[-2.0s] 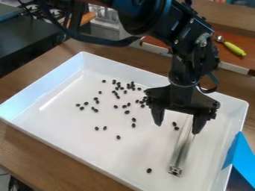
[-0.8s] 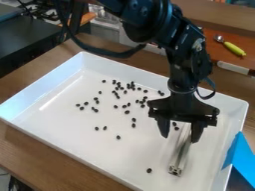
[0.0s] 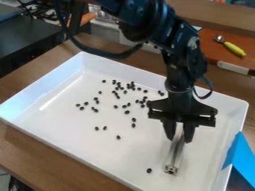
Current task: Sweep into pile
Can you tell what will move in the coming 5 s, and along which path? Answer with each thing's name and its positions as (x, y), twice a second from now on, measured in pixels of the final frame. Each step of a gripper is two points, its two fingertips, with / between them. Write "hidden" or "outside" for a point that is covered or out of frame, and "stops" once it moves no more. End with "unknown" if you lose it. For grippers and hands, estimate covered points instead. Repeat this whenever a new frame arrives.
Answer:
silver aluminum bar: (178, 140) (157, 130) (113, 123) (81, 114) (80, 102) (97, 96) (165, 115) (213, 130) (192, 121) (171, 113) (151, 105)
black beans: (126, 102) (123, 101) (117, 100) (108, 98) (105, 98) (104, 98) (104, 98) (104, 98) (103, 98) stops
black robot gripper: (171, 140)/(187, 143) (148, 130)/(163, 132) (104, 121)/(117, 124) (72, 111)/(84, 113) (70, 98)/(82, 100) (86, 91)/(99, 93) (156, 112)/(170, 113) (205, 129)/(221, 129) (184, 121)/(199, 121) (163, 113)/(177, 112) (142, 105)/(154, 103)

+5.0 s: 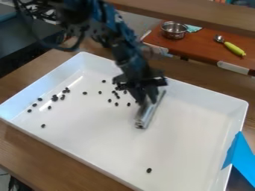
silver aluminum bar: (151, 105) (130, 100) (110, 94) (93, 95) (79, 100) (102, 109) (150, 121) (166, 133) (161, 146) (140, 147) (103, 133)
black beans: (102, 97) (91, 95) (81, 94) (74, 94) (69, 95) (67, 95) stops
black robot gripper: (142, 105)/(154, 103) (121, 100)/(133, 98) (100, 95)/(112, 92) (83, 95)/(96, 93) (70, 100)/(83, 97) (94, 109)/(108, 106) (143, 121)/(158, 118) (159, 133)/(175, 132) (155, 145)/(170, 146) (131, 145)/(147, 147) (93, 131)/(106, 133)

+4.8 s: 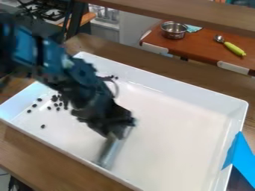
silver aluminum bar: (116, 139) (86, 124) (63, 106) (69, 99) (117, 95) (122, 93) (109, 89) (99, 87) (84, 84) (89, 82) (119, 88)
black robot gripper: (107, 138)/(120, 139) (75, 121)/(87, 123) (53, 103)/(65, 105) (61, 95)/(74, 97) (109, 93)/(121, 92) (113, 92)/(125, 91) (99, 88)/(111, 87) (90, 87)/(102, 85) (75, 84)/(87, 82) (81, 81)/(94, 79) (112, 86)/(126, 86)

